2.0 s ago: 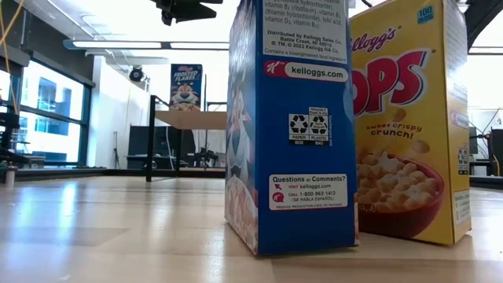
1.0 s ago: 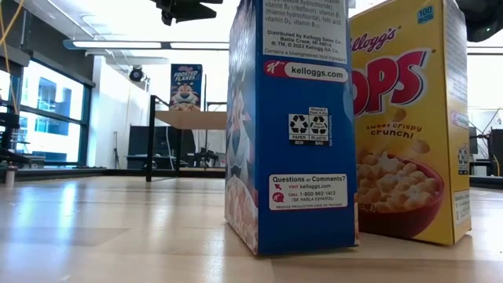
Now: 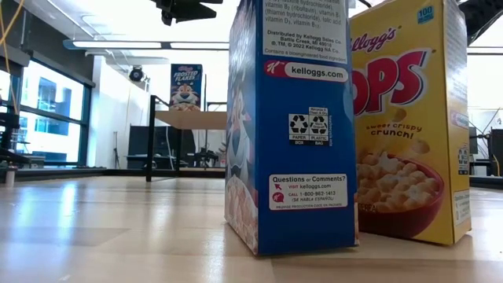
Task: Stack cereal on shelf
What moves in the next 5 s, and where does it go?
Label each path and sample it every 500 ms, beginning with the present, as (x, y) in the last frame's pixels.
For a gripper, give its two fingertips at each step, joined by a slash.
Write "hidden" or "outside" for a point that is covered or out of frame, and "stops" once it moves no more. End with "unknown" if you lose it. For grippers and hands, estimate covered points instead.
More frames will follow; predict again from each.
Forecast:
robot's left gripper: (217, 14)/(224, 2) (217, 14)/(224, 2) (217, 14)/(224, 2) (217, 14)/(224, 2) (218, 12)/outside (220, 10)/outside (218, 3)/outside (216, 7)/outside (213, 15)/outside stops
robot's right gripper: (316, 87)/(320, 94) (315, 86)/(320, 94) (313, 67)/(315, 78) (316, 33)/(314, 49) outside/(326, 19) outside outside outside outside outside outside

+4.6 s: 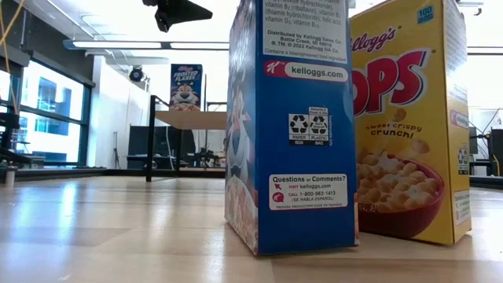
robot's right gripper: outside outside outside outside/(400, 39) (402, 22)/(409, 77) outside/(391, 51) (399, 18)/(408, 74) (383, 17)/(395, 69) (386, 16)/(396, 66) (389, 26)/(400, 76) (382, 41)/(392, 84)

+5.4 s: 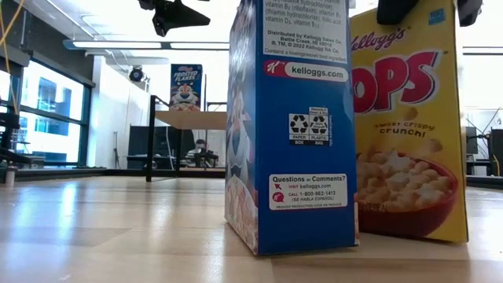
yellow Corn Pops cereal box: (399, 121) (398, 118) (390, 102) hidden hidden hidden hidden hidden hidden hidden hidden
robot's left gripper: (211, 22)/outside (211, 22)/outside (211, 23)/(212, 1) (210, 26)/(212, 7) (200, 40)/(208, 29) (199, 46)/(208, 39) stops
robot's right gripper: (389, 54)/(397, 89) (390, 62)/(395, 84) (384, 53)/(387, 74) (355, 42)/(359, 57) (315, 57)/(319, 65) (282, 35)/(284, 43) (270, 17)/(270, 21) (265, 43)/(264, 46) (265, 65)/(264, 67) (261, 68)/(260, 70) (261, 69)/(259, 71)

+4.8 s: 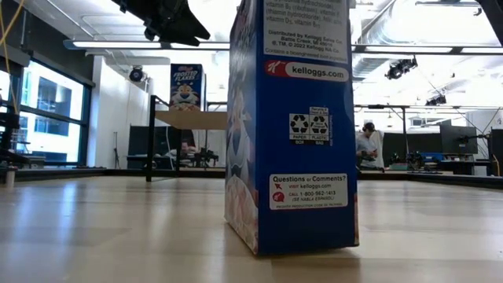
robot's left gripper: (200, 44)/(210, 38) (200, 44)/(210, 38) (200, 44)/(210, 38) (200, 44)/(210, 38) (200, 44)/(210, 38) (200, 44)/(210, 38) (200, 44)/(210, 38) (200, 44)/(210, 38) (200, 44)/(210, 38) (200, 45)/(206, 36) (160, 61)/(158, 43)
robot's right gripper: (261, 69)/(259, 71) (260, 69)/(259, 71) (257, 68)/(256, 70) (254, 77)/(254, 78) (250, 75)/(250, 76) (246, 72)/(247, 73) (253, 57)/(253, 59) (275, 41)/(273, 47) (296, 37)/(293, 45) (319, 57)/(315, 65) (323, 72)/(322, 79)

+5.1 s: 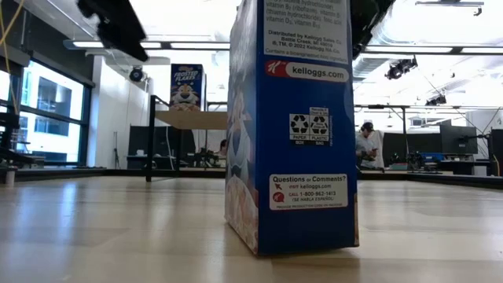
orange Mini-Wheats cereal box: hidden hidden hidden hidden hidden hidden hidden (2, 94) (60, 102) (137, 98) (201, 79)
robot's left gripper: (151, 60)/(149, 42) (108, 32)/outside (26, 43)/outside outside outside outside outside outside (89, 86)/(73, 74) (156, 80)/(147, 70) (212, 62)/(207, 56)
robot's right gripper: (322, 74)/(322, 81) (309, 71)/(311, 79) (309, 71)/(311, 79) (309, 72)/(311, 80) (308, 80)/(310, 88) (307, 81)/(309, 88) (307, 81)/(309, 88) (307, 80)/(309, 88) (307, 79)/(309, 88) (308, 68)/(308, 84) (300, 57)/(299, 76)

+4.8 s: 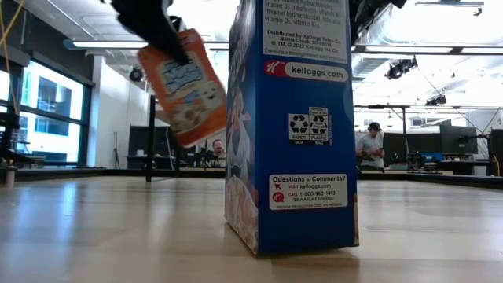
orange Mini-Wheats cereal box: (186, 88) (230, 62) (256, 43) (261, 34) (263, 33) (263, 32) (263, 30) (263, 30) (264, 30) hidden hidden
robot's left gripper: (194, 72)/(188, 65) (238, 42)/(237, 34) (256, 14)/(258, 3) (261, 7)/outside (264, 4)/outside (264, 4)/outside (264, 3)/outside outside outside outside outside
robot's right gripper: (305, 64)/(304, 81) (293, 33)/(284, 52) (287, 2)/(274, 24) outside/(272, 19) (282, 2)/(273, 24) (280, 6)/(274, 23) (280, 6)/(274, 23) (280, 6)/(274, 23) (280, 8)/(275, 25) (293, 6)/(289, 18) outside/(310, 5)

